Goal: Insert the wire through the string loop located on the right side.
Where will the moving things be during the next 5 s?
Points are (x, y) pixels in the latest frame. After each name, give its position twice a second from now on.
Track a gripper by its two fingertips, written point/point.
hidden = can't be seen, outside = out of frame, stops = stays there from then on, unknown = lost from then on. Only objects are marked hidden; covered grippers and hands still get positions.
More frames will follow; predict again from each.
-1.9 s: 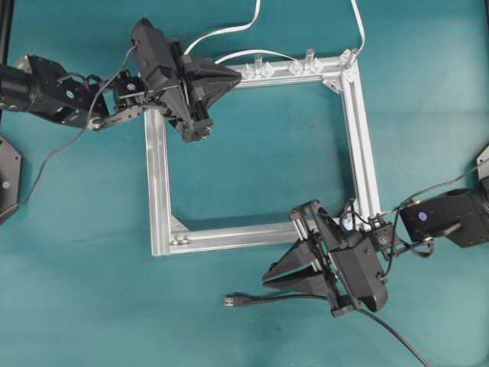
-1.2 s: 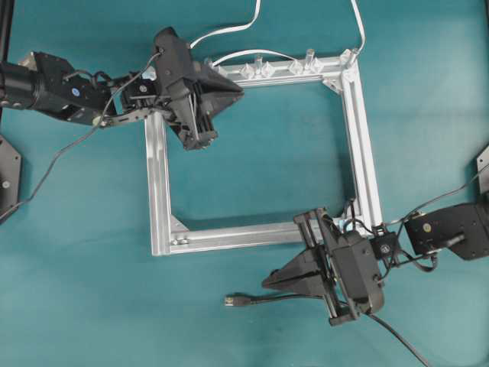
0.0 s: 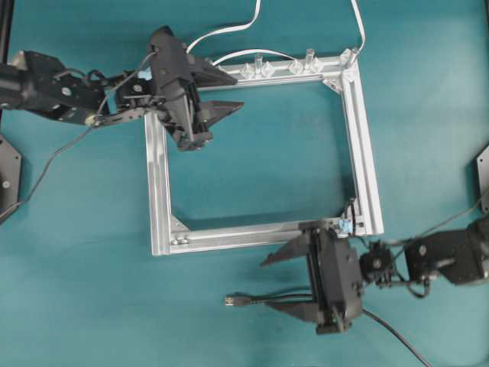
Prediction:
black USB cable: (330, 303) (330, 303) (330, 303) (330, 303) (330, 304) (333, 300) (336, 296) (350, 293) (372, 290) (394, 287) (413, 279)
robot's left gripper: (234, 79)/(243, 109) (221, 82)/(230, 111) (221, 82)/(229, 112) (221, 83)/(229, 112) (220, 86)/(228, 116) (220, 87)/(228, 116) (220, 87)/(228, 116) (220, 87)/(228, 116) (220, 85)/(228, 115) (213, 99)/(220, 129) (212, 117)/(217, 147)
robot's right gripper: (267, 309)/(262, 262) (258, 310)/(257, 265) (255, 320)/(254, 282) (254, 313)/(253, 289) (255, 306)/(254, 300) (254, 303)/(254, 296) (258, 301)/(257, 295) (258, 298)/(257, 291) (258, 295)/(258, 289) (305, 287)/(303, 281) (367, 293)/(365, 287)

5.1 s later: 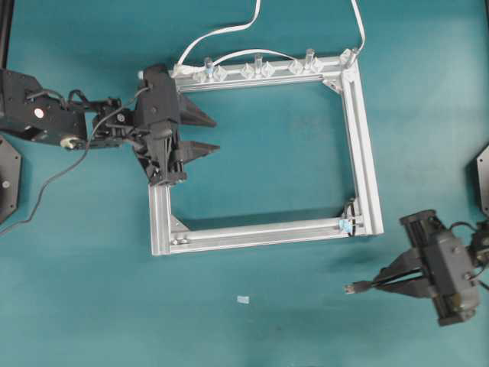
black USB cable: (417, 277) (427, 270) (429, 258) (428, 243) (425, 224) (424, 216) (425, 213) (424, 210) (424, 209) (423, 211) (417, 215)
robot's left gripper: (213, 122)/(217, 152) (208, 148)/(209, 178) (207, 150)/(208, 181) (230, 191)/(226, 223) (251, 211)/(246, 243) (253, 218)/(247, 250) (253, 218)/(248, 250) (253, 218)/(248, 250) (253, 218)/(248, 249) (254, 212)/(249, 244) (255, 206)/(250, 237)
robot's right gripper: (377, 290)/(375, 283) (404, 283)/(401, 277) (412, 280)/(409, 274) (404, 261)/(402, 255) (397, 233)/(396, 227) (399, 220)/(398, 213) (399, 219)/(398, 213) (398, 217)/(397, 210) (399, 215)/(398, 209) (397, 216)/(396, 210) (383, 224)/(382, 218)

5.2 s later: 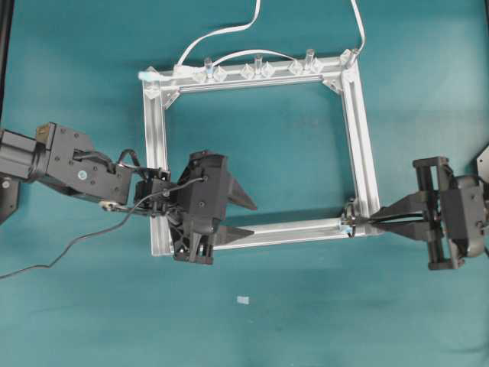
black USB cable: (415, 216) (436, 232) (450, 243) (450, 242) (450, 242) (450, 242) (450, 242) (449, 244) (447, 246) (443, 246) (427, 235)
robot's left gripper: (255, 205)/(251, 237) (257, 205)/(253, 237) (260, 205)/(256, 237) (298, 222)/(293, 253) (310, 221)/(307, 252) (340, 212)/(338, 243) (349, 216)/(347, 240) (344, 221)/(342, 236) (343, 222)/(341, 237) (334, 229)/(332, 244) (301, 223)/(299, 239)
robot's right gripper: (376, 225)/(375, 218) (361, 227)/(361, 221) (359, 227)/(359, 221) (359, 226)/(358, 219) (359, 225)/(358, 219) (359, 225)/(358, 219) (359, 225)/(358, 219) (359, 227)/(358, 220) (361, 228)/(361, 220) (365, 242)/(362, 192) (364, 242)/(362, 193)

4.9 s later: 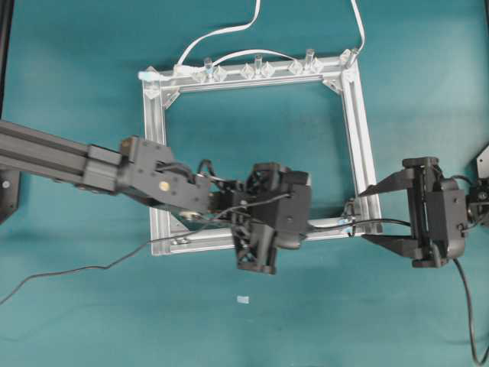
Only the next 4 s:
black USB cable: (434, 239) (395, 219) (353, 215) (311, 211) (292, 208) (287, 203) (283, 199) (280, 198) (278, 197)
robot's left gripper: (308, 224)/(306, 240) (253, 222)/(250, 237) (194, 229)/(192, 244) (148, 240)/(146, 255) (130, 245)/(128, 260) (125, 235)/(124, 267) (130, 232)/(127, 265) (138, 190)/(137, 224) unknown

